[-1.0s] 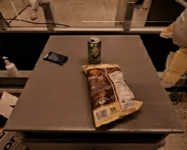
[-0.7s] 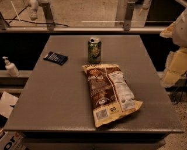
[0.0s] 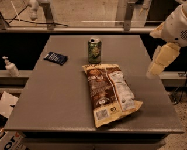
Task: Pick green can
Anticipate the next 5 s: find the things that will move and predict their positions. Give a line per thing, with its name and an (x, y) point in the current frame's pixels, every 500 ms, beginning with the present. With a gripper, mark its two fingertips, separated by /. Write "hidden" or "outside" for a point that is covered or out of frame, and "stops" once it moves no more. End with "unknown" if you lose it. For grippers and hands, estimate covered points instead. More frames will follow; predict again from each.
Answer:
robot gripper: (150, 76)/(150, 34) (138, 70)/(141, 36) (130, 68)/(133, 41) (124, 68)/(128, 41) (118, 68)/(123, 42) (110, 62)/(120, 38) (103, 55)/(118, 33) (93, 57)/(107, 37) (87, 60)/(98, 41) (84, 58)/(91, 45) (86, 54)/(91, 44)

